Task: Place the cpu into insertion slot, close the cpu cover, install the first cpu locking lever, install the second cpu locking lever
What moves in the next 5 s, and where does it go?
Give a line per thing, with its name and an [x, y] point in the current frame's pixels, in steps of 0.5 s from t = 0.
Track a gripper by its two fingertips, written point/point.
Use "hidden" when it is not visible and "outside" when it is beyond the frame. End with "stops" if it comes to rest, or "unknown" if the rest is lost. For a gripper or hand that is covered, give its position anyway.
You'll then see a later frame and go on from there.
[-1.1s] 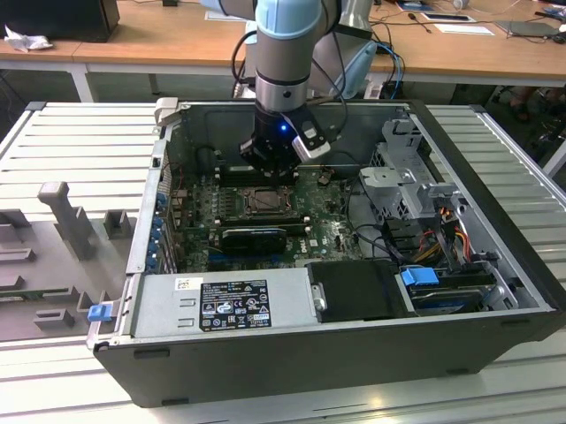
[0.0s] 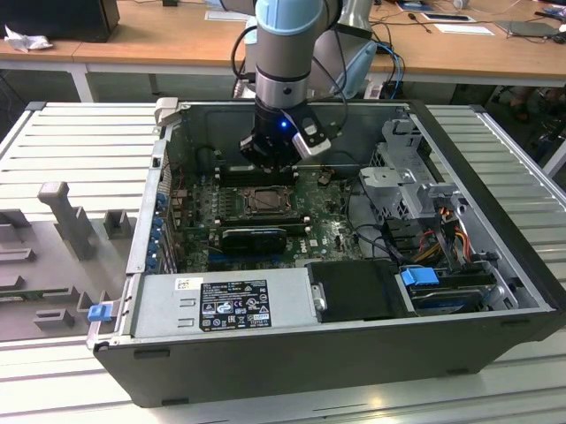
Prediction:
gripper: [274, 181]/[274, 182] [274, 179]/[274, 179] [274, 180]/[274, 180] [275, 181]/[274, 181] [275, 177]/[275, 177] [275, 179]/[275, 179] [276, 182]/[275, 182] [277, 178]/[277, 178] [279, 192]/[278, 192] [278, 199]/[277, 199] [276, 203]/[276, 203]

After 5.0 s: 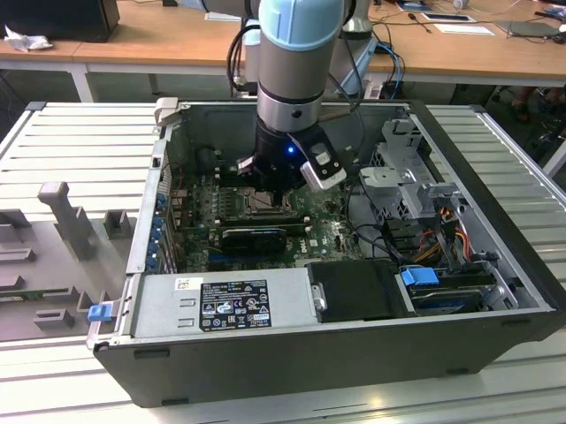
gripper: [276, 203]/[276, 203] [264, 207]/[264, 207] [254, 209]/[254, 209] [254, 213]/[253, 213] [248, 217]/[248, 217] [246, 219]/[246, 219] stops

